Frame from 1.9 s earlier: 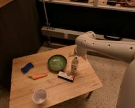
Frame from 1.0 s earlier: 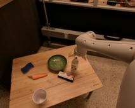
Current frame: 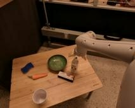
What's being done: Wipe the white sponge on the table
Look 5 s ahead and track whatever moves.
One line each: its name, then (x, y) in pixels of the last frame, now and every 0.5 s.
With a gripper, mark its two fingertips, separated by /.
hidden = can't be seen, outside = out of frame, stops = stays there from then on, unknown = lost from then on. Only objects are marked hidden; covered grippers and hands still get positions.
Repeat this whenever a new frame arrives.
robot's right gripper: (70, 56)/(84, 58) (66, 53)/(81, 54) (48, 53)/(63, 48) (38, 62)/(49, 51) (35, 65)/(44, 52) (35, 64)/(37, 50) (40, 63)/(39, 49) (39, 63)/(36, 49) (32, 57)/(20, 47) (29, 54)/(16, 46) (30, 55)/(17, 47)

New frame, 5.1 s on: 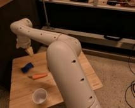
blue and white sponge: (27, 68) (27, 68) (27, 68) (27, 68) (27, 68) (27, 68) (27, 68) (27, 67) (30, 67) (30, 68) (29, 72)
robot's right gripper: (30, 56)/(18, 49) (30, 62)/(18, 55) (30, 65)/(18, 59) (31, 68)/(20, 62) (31, 69)/(20, 64) (31, 70)/(21, 65) (30, 70)/(23, 66) (29, 69)/(22, 65) (32, 68)/(25, 65) (36, 69)/(29, 65) (35, 75)/(27, 72)

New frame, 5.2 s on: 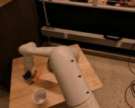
blue and white sponge: (29, 74) (23, 74) (27, 67) (32, 66) (37, 66) (33, 72) (25, 75) (19, 70) (28, 65) (33, 65) (36, 68)
robot's right gripper: (30, 75)/(22, 73) (26, 75)/(17, 73) (31, 67)/(23, 64) (36, 66)/(29, 62) (40, 68)/(33, 65) (35, 75)/(26, 71) (27, 77)/(18, 74) (22, 70)/(13, 68) (32, 66)/(24, 63) (41, 66)/(34, 62) (39, 71)/(31, 67)

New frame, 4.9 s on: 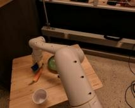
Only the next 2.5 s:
blue and white sponge: (37, 66) (33, 74) (26, 75) (24, 72) (30, 68) (33, 67)
robot's right gripper: (39, 69)/(32, 65) (35, 77)/(27, 74) (26, 76)/(17, 75) (28, 72)/(19, 70) (33, 68)/(25, 65) (39, 69)/(31, 66)

